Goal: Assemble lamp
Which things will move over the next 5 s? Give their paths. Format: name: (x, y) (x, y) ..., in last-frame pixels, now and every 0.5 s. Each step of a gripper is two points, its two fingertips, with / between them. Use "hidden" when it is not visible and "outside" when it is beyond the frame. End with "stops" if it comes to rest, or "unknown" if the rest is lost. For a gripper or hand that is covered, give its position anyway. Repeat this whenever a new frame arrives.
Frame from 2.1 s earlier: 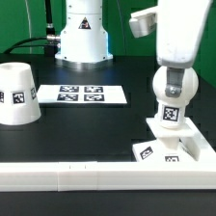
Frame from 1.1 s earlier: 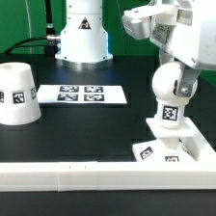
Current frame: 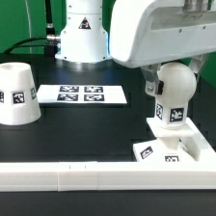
gripper: (158, 91)/(187, 84) (156, 89)/(194, 86) (155, 86)/(198, 90) (158, 84)/(195, 93) (154, 84)/(201, 93) (154, 89)/(205, 87) (156, 93)/(200, 85) (162, 96)/(188, 84) (177, 99)/(175, 85) (192, 100)/(167, 84) (191, 98)/(167, 86)

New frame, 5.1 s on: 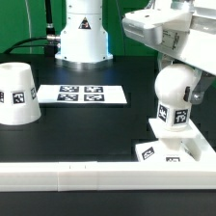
white lamp bulb: (176, 95) (176, 95) (177, 95) (177, 95) (175, 95) (174, 94) (170, 93) (166, 92) stops
white lamp base: (169, 148) (169, 148) (169, 148) (169, 148) (169, 148) (168, 148) (165, 147) (160, 145) stops
gripper: (190, 98)/(168, 86) (182, 98)/(176, 86) (173, 97)/(185, 87) (164, 95)/(191, 89) (153, 93)/(194, 91) (152, 90)/(196, 93) (151, 87)/(190, 95) (149, 85)/(190, 97) (143, 68)/(191, 75) (129, 58)/(176, 61) (116, 60)/(163, 62)

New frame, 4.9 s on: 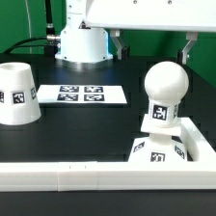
white lamp shade: (16, 94) (16, 94) (16, 94) (16, 94) (16, 94) (17, 94) (20, 92) (23, 91) (40, 77) (73, 45) (84, 26)
gripper: (127, 59)/(175, 62) (61, 58)/(105, 60) (63, 59)/(107, 59) (37, 53)/(78, 51) (28, 57)/(68, 55) (16, 67)/(54, 65) (18, 76)/(50, 74) (34, 75)/(38, 75) (53, 71)/(56, 71) (97, 21)/(100, 20) outside

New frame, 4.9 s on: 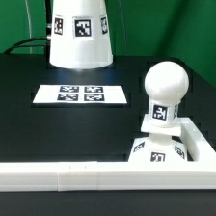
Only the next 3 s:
white lamp bulb: (165, 92) (165, 92) (165, 92) (159, 91) (154, 90) (151, 89) (150, 89)
white lamp base: (159, 145) (159, 145) (159, 145) (153, 144) (148, 142) (146, 141) (144, 141)
white lamp shade: (81, 28) (96, 19) (172, 5) (160, 41) (153, 65) (151, 82) (149, 96)
gripper: outside outside outside (186, 12)/(189, 11) (176, 41)/(179, 40) (170, 48)/(174, 48) (150, 47)/(177, 43)

